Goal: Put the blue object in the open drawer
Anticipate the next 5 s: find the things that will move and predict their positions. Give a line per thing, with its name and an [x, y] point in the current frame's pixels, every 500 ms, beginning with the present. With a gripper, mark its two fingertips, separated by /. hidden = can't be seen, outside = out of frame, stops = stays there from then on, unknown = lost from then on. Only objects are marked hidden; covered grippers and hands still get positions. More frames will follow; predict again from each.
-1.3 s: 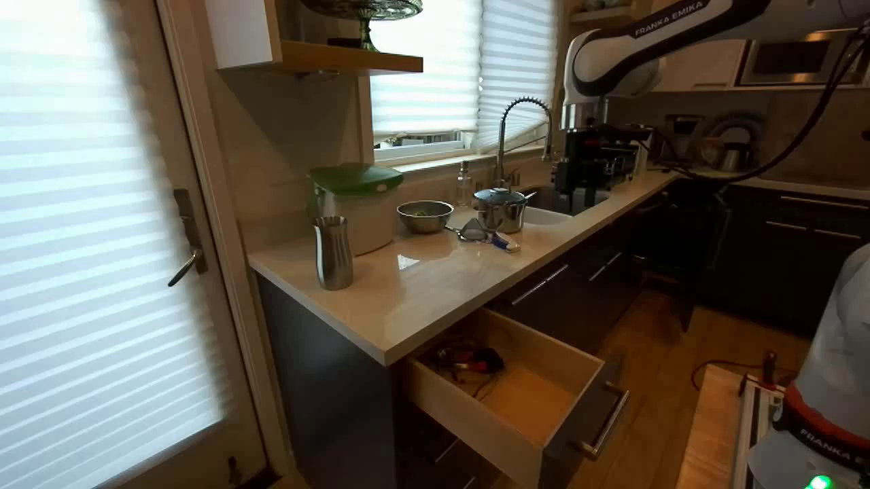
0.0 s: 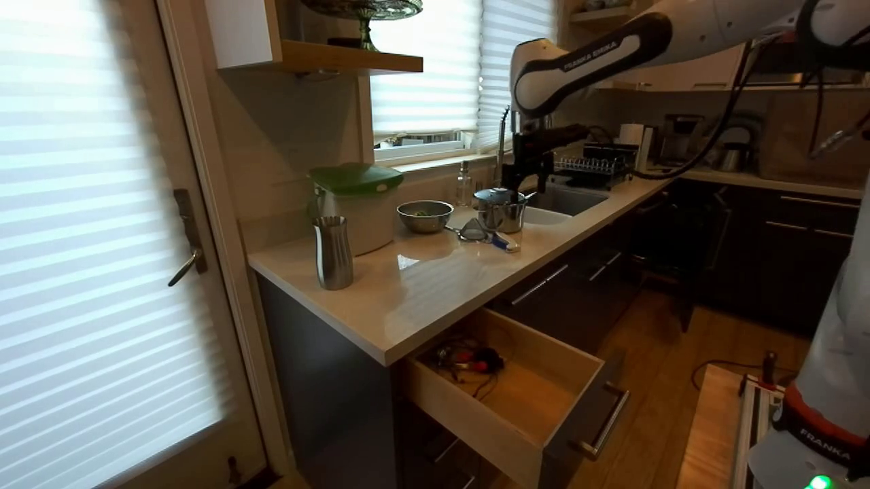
blue and white brush: [504, 243] [504, 243] [504, 243] [504, 243] [504, 243] [504, 244] [500, 246] [499, 247] [498, 248] [491, 256] [485, 266]
gripper: [542, 192]/[517, 202] [518, 218]/[495, 224] [509, 222]/[486, 226] [514, 232]/[493, 234] [505, 240]/[488, 241] [501, 243]/[487, 244] [493, 245]/[492, 245] [503, 243]/[502, 244] [493, 250]/[492, 250] [489, 261]/[489, 261] [485, 266]/[485, 267]

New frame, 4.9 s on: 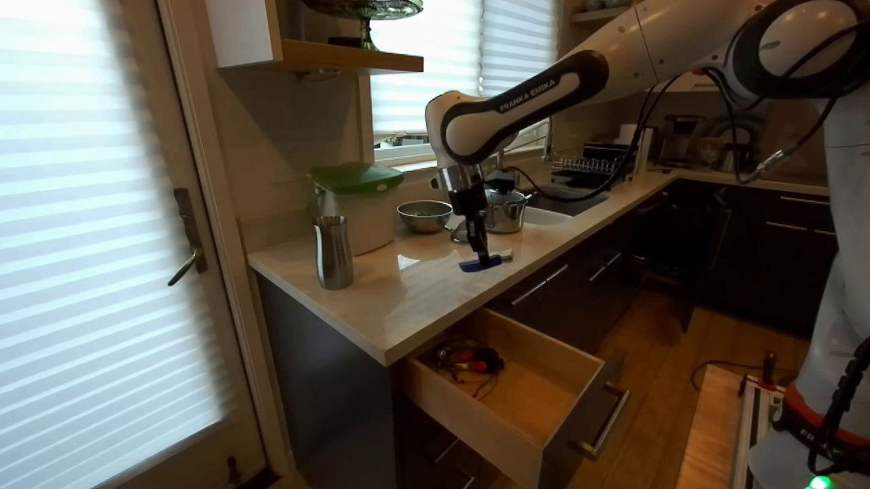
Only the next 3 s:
blue and white brush: [485, 262] [492, 277] [492, 298] [475, 336] [480, 372] [495, 386] [510, 400]
gripper: [487, 263]/[487, 263] [500, 270]/[500, 271] [502, 293]/[503, 294] [485, 331]/[486, 332] [499, 372]/[501, 373] [523, 395]/[526, 396] [494, 353]/[516, 366]

